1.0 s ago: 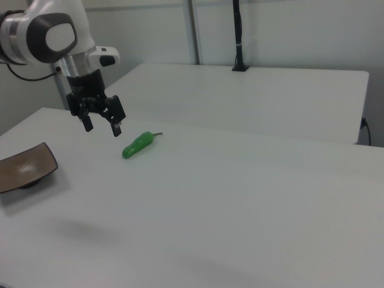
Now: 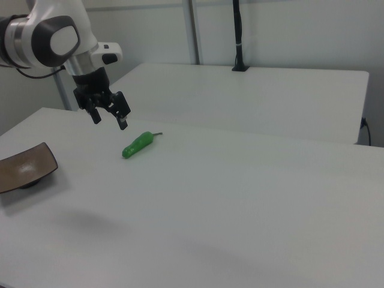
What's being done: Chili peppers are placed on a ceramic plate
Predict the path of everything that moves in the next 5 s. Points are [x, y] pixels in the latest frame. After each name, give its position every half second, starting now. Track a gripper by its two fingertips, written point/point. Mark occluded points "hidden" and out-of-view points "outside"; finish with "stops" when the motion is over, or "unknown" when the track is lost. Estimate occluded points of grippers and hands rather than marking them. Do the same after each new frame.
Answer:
green chili pepper: [139, 144] [139, 144] [139, 144] [139, 144] [139, 144] [139, 144] [139, 144] [139, 144] [138, 137] [136, 128] [120, 124]
gripper: [124, 127]/[100, 122] [127, 120]/[107, 111] [131, 113]/[114, 102] [134, 116]/[117, 105] [138, 124]/[121, 114] [139, 137]/[123, 128] [141, 145]/[125, 137] [143, 148]/[128, 140] [141, 148]/[136, 145] [141, 135]/[136, 132] [130, 124]/[125, 120]

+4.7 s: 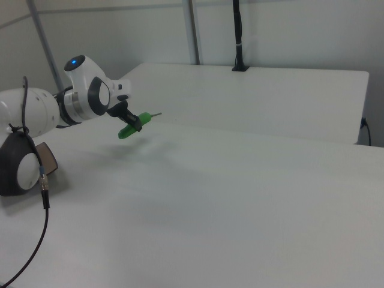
green chili pepper: [136, 125] [106, 123] [77, 121] [52, 129] [33, 143] [23, 163] [19, 170] stops
gripper: [141, 130]/[135, 127] [121, 124]/[116, 120] [85, 124]/[80, 120] [57, 132]/[52, 128] [31, 145]/[26, 141] [20, 157]/[9, 149] [27, 156]/[12, 147] [49, 158]/[29, 159] [81, 149]/[57, 152] [109, 142]/[83, 143] [118, 138]/[92, 133]

